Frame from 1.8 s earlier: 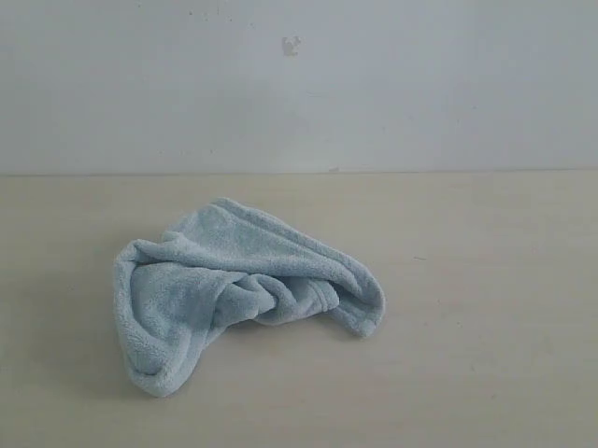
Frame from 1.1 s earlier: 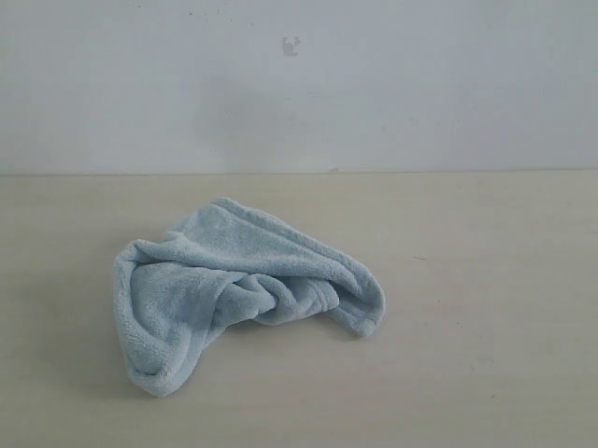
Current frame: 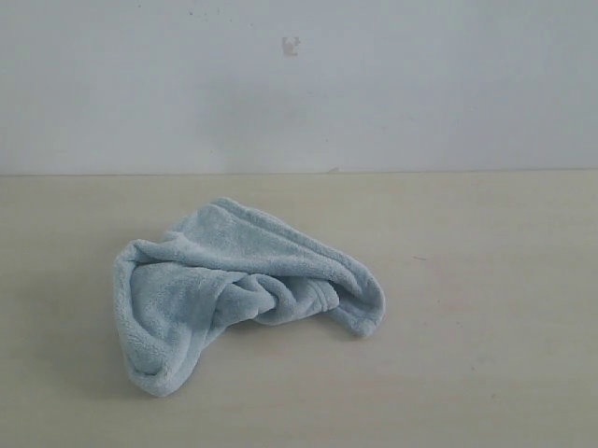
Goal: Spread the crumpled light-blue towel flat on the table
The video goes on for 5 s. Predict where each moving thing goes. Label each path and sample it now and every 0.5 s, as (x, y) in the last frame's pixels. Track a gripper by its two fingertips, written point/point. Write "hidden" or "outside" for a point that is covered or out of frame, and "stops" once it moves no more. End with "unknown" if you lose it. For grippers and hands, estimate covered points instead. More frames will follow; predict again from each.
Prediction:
light-blue towel: (232, 286) (232, 286) (232, 286) (232, 286) (232, 286) (232, 286) (238, 283) (270, 272) (312, 299) (339, 330) (334, 336)
robot's right gripper: outside outside outside (526, 250)/(526, 250) (404, 306)/(404, 306) (387, 296)/(410, 293) (356, 304)/(362, 302) (341, 139)/(341, 139) (500, 113)/(500, 113) (539, 251)/(542, 251) (567, 239)/outside

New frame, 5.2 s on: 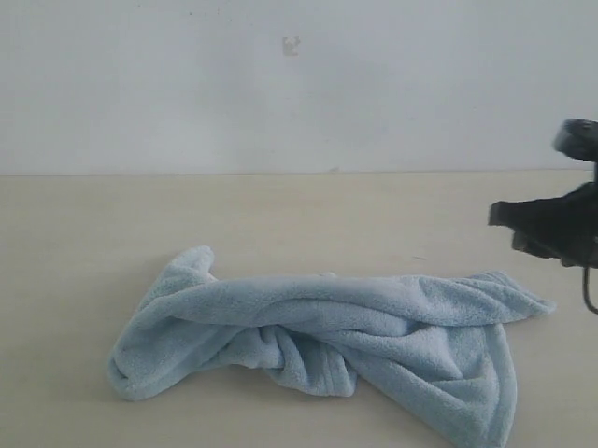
light-blue towel: (332, 338) (332, 338) (332, 338) (331, 337) (361, 307) (410, 295) (416, 342) stops
robot's left gripper: outside outside outside (114, 421)/(116, 426) (136, 406)/(137, 411) (186, 306)/(188, 310) (181, 317)/(183, 322) (179, 315)/(181, 320) (185, 365)/(187, 367) (181, 368)/(184, 369) (141, 357)/(143, 360)
robot's right gripper: (509, 241)/(546, 247) (425, 305)/(457, 288) (458, 380)/(492, 363) (428, 420)/(457, 395) (427, 324)/(428, 323) outside outside outside (462, 323)/(504, 304) (453, 338)/(494, 318) (444, 326)/(485, 307)

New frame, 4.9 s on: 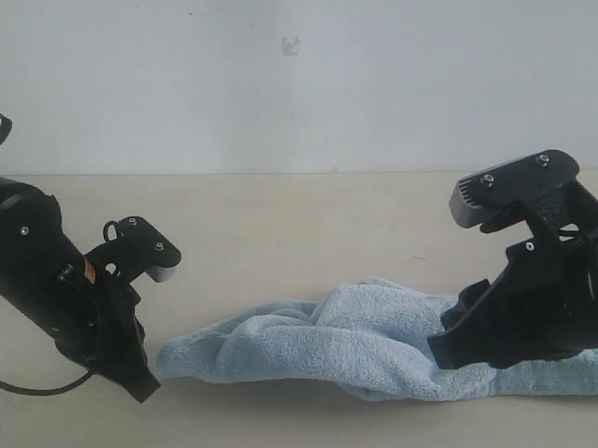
light-blue towel: (416, 344) (416, 344) (416, 346) (416, 346) (416, 346) (416, 346) (418, 346) (432, 339) (447, 331) stops
robot's left gripper: (138, 365)/(140, 368) (141, 337)/(160, 358) (149, 354)/(172, 380) (171, 329)/(173, 332) (171, 206)/(174, 208) (252, 343)/(278, 373) (271, 335)/(303, 362) (267, 338)/(295, 373) (264, 364)/(295, 408) (301, 368)/(346, 377) (301, 374)/(348, 369)
robot's right gripper: (445, 327)/(486, 308) (441, 322)/(482, 303) (440, 320)/(481, 301) (437, 316)/(478, 297) (436, 317)/(477, 298) (397, 413)/(425, 379) (396, 394)/(400, 385) (448, 272)/(448, 272) (494, 267)/(508, 263) (476, 255)/(520, 253) (488, 183)/(536, 184)

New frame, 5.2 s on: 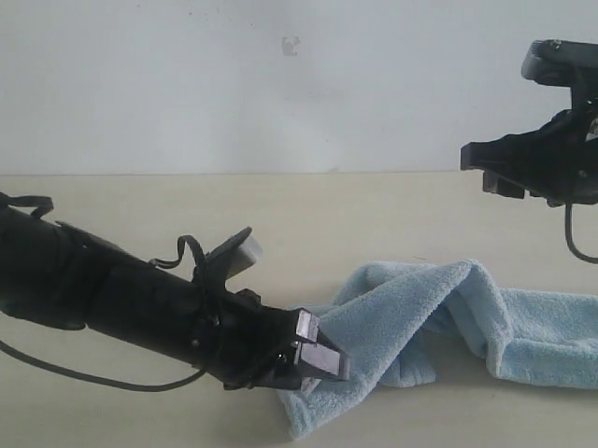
light-blue towel: (448, 334) (448, 334) (448, 334) (448, 334) (448, 334) (448, 334) (452, 329) (408, 338) (332, 359) (341, 361) (341, 359)
robot's left gripper: (304, 377)/(350, 371) (276, 397)/(325, 391) (293, 423)/(340, 416) (339, 419)/(342, 418) (358, 369)/(368, 378) (321, 409)/outside (331, 399)/(331, 413) (263, 204)/(265, 209) (66, 273)/(70, 277) (125, 291)/(128, 294) (136, 270)/(139, 274)
robot's right gripper: (483, 183)/(531, 187) (428, 197)/(473, 194) (418, 199)/(464, 196) (418, 199)/(464, 196) (418, 199)/(464, 196) (417, 199)/(463, 197) (417, 199)/(463, 198) (420, 208)/(465, 200) (496, 289)/(540, 267) outside outside

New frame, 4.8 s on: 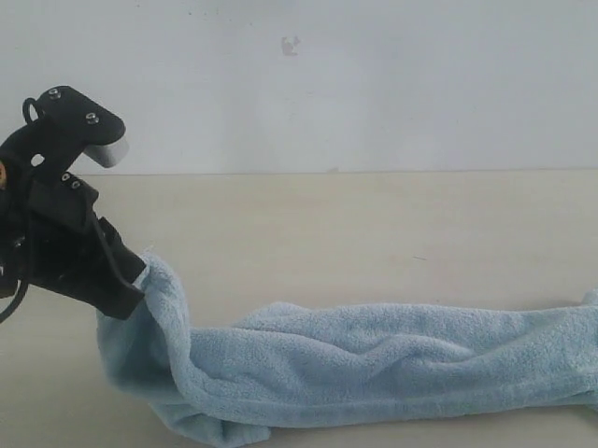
light-blue towel: (341, 359) (341, 359) (341, 359) (341, 359) (341, 358) (340, 359) (340, 359) (345, 349) (352, 335) (306, 283) (317, 333)
robot's left gripper: (135, 270)/(139, 274) (136, 270)/(139, 274) (136, 269)/(140, 272) (138, 265)/(142, 269) (138, 265)/(142, 268) (138, 264)/(142, 268) (138, 264)/(142, 268) (139, 263)/(142, 267) (121, 220)/(125, 224) outside outside
robot's right gripper: outside outside outside outside outside (552, 335)/(586, 358) (588, 336)/outside outside outside outside outside

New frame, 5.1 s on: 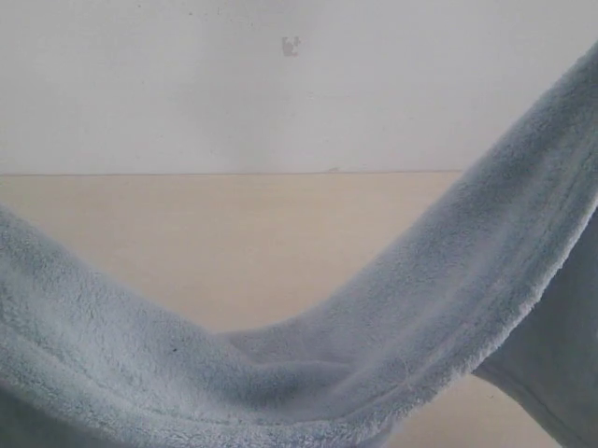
light-blue towel: (322, 348) (306, 347) (294, 360) (304, 330) (308, 341) (308, 341) (308, 341) (308, 341) (308, 341) (324, 347) (324, 347)
robot's left gripper: outside outside (40, 239)/(45, 243) (75, 219)/(80, 221) (67, 190)/(117, 218) (84, 289)/(88, 291) (173, 381)/(175, 385) (202, 333)/(204, 336) stops
robot's right gripper: outside outside outside outside (552, 195)/(581, 207) (584, 314)/(585, 314) outside outside outside outside outside

